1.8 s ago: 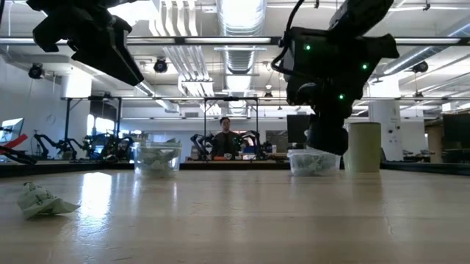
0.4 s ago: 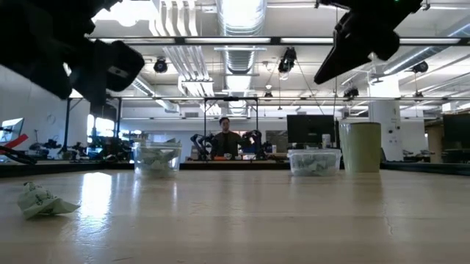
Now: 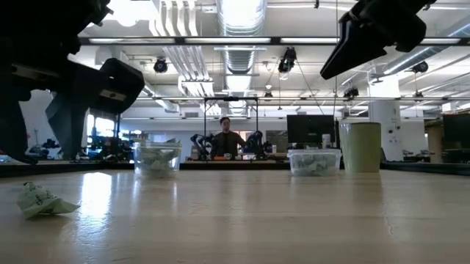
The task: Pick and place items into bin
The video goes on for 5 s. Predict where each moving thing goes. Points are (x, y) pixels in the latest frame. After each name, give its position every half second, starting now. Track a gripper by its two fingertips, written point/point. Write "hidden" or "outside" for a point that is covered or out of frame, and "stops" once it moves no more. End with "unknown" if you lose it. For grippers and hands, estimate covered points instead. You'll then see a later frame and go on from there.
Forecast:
crumpled pale green bag: (45, 202) (45, 202) (44, 202) (49, 202) (84, 163) (144, 91) (154, 103) (155, 125) (153, 134) (151, 142) (153, 146)
robot's left gripper: (75, 152)/(35, 152) (76, 153)/(34, 153) (62, 208)/(13, 216) (66, 209)/(18, 216) (46, 201)/(44, 201) (152, 90)/(152, 91) (154, 109)/(154, 110) (154, 125)/(154, 126) (153, 136)/(153, 136) (154, 136)/(153, 139) (157, 118)/(158, 125)

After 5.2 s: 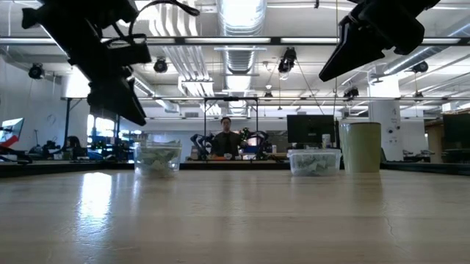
robot's left gripper: (144, 116)/(144, 122) (150, 43)/(147, 42) outside outside (128, 9)/(126, 4) (116, 19)/(113, 13) (116, 20)/(113, 13) (117, 22)/(114, 15) (117, 24)/(114, 18) (119, 27)/(116, 20) (116, 21)/(112, 14)
robot's right gripper: (323, 78)/(322, 77) (303, 42)/(302, 41) (323, 1)/(322, 2) outside (370, 10)/(367, 13) outside outside outside outside (393, 10)/(388, 13) (385, 19)/(380, 22)

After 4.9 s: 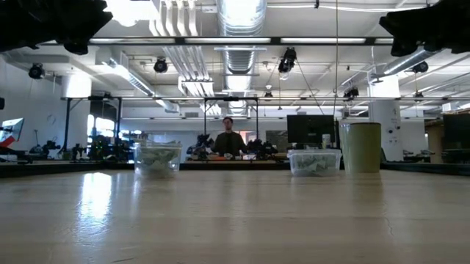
robot's left gripper: (116, 21)/(112, 14) (118, 31)/(114, 26) (119, 41)/(115, 36) (121, 60)/(117, 55) (116, 60)/(107, 57) (116, 73)/(107, 71) stops
robot's right gripper: (384, 20)/(380, 22) (378, 41)/(373, 43) (372, 56)/(368, 58) (372, 65)/(368, 67) (372, 65)/(368, 67) (373, 65)/(369, 67) (374, 72)/(369, 74) (372, 65)/(368, 67) stops

